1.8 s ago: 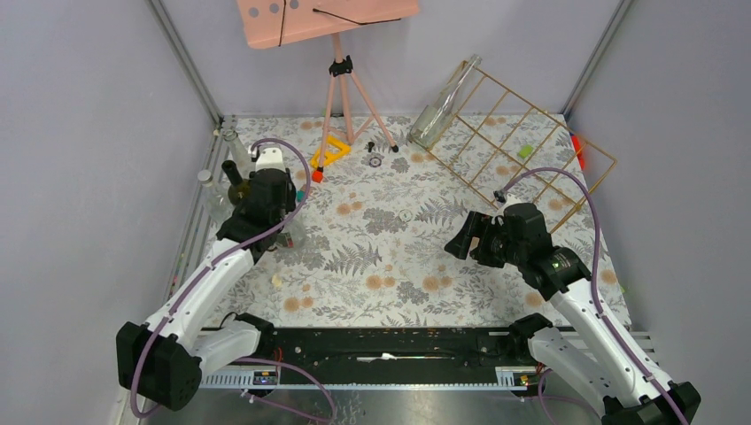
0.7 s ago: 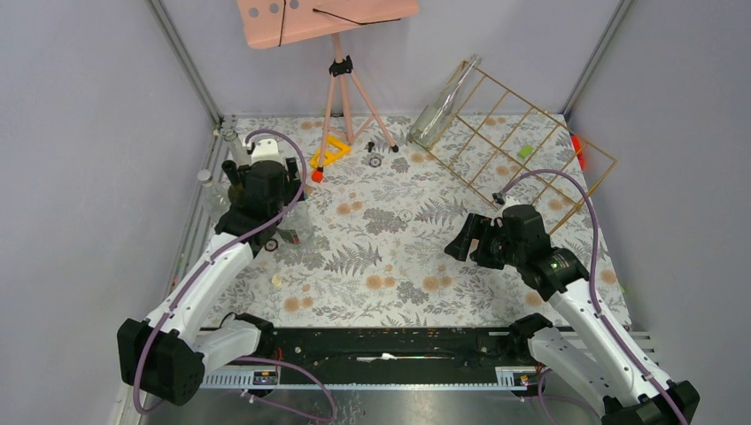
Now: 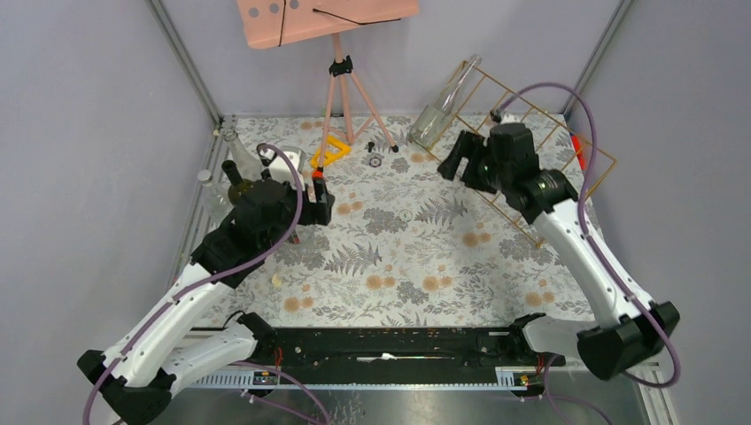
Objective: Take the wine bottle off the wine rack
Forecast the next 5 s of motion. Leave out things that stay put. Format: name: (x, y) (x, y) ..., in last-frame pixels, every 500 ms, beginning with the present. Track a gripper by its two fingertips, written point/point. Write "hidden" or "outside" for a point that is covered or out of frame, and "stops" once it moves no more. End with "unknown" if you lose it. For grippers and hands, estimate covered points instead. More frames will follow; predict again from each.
clear glass wine bottle: (441, 110) (441, 110) (441, 110) (441, 110) (441, 110) (441, 110) (440, 110) (430, 110) (414, 122) (415, 180) (410, 225)
robot's left gripper: (302, 191)/(333, 196) (311, 228)/(338, 239) (311, 237)/(337, 248) (310, 239)/(337, 250) (310, 239)/(337, 250) (310, 239)/(337, 250) (310, 239)/(336, 250) (309, 239)/(336, 250) (309, 239)/(336, 250) (305, 235)/(332, 246) (304, 234)/(331, 245)
robot's right gripper: (440, 168)/(468, 177) (441, 94)/(465, 108) (442, 68)/(462, 81) (450, 69)/(469, 82) (453, 74)/(469, 86) (458, 73)/(467, 80) (453, 72)/(464, 79) (434, 71)/(447, 75) (406, 78)/(422, 76) (405, 145)/(420, 138) (386, 225)/(397, 215)

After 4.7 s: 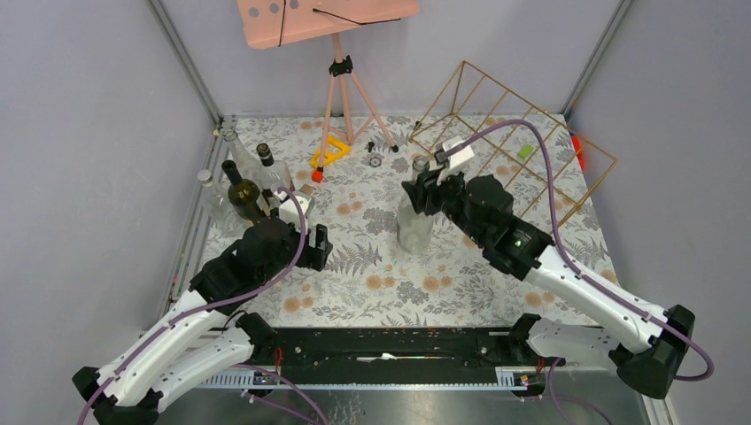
clear glass wine bottle: (415, 214) (406, 234) (397, 255) (391, 269) (391, 269) (391, 269) (391, 269) (391, 269) (392, 266) (385, 261) (334, 242)
robot's left gripper: (304, 234)/(331, 245) (304, 234)/(331, 245) (305, 235)/(332, 246) (307, 233)/(334, 244) (310, 229)/(336, 241) (325, 236)/(348, 253) (366, 250)/(385, 275) (380, 229)/(402, 252) (394, 227)/(407, 239) (391, 225)/(400, 233) (330, 203)/(342, 207)
robot's right gripper: (403, 181)/(418, 173) (378, 245)/(389, 233) (376, 247)/(386, 235) (375, 245)/(395, 221) (361, 217)/(385, 188) (417, 188)/(445, 187) (449, 222)/(473, 227) (452, 237)/(476, 241) (453, 243)/(477, 246) stops

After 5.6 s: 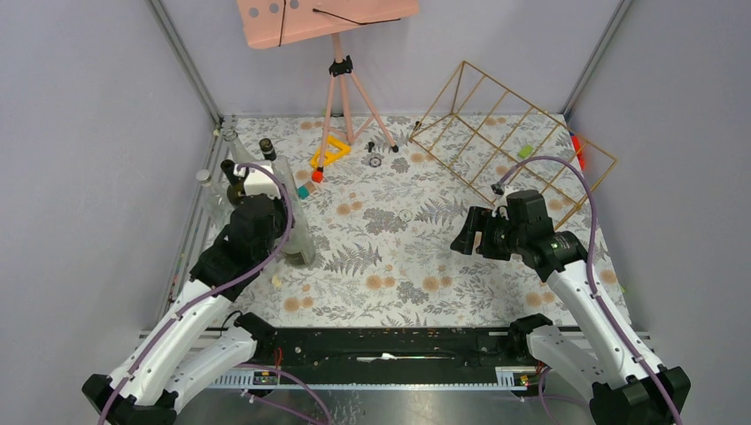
clear glass wine bottle: (289, 232) (275, 234) stops
robot's left gripper: (273, 200)/(286, 199) (253, 201)/(266, 198) (243, 209)/(275, 202) (242, 196)/(282, 190) (299, 224)/(338, 232) (272, 227)/(313, 229) (270, 232)/(310, 234) (252, 223)/(292, 218) (253, 227)/(293, 225) (279, 246)/(316, 247) (315, 248)/(352, 255)
robot's right gripper: (452, 245)/(476, 249) (452, 246)/(476, 249) (452, 247)/(476, 250) (446, 250)/(469, 254) (449, 246)/(473, 248) (446, 235)/(470, 238) (446, 235)/(470, 238) (447, 239)/(471, 242) (449, 238)/(474, 241) (461, 228)/(490, 235) (470, 226)/(502, 233)

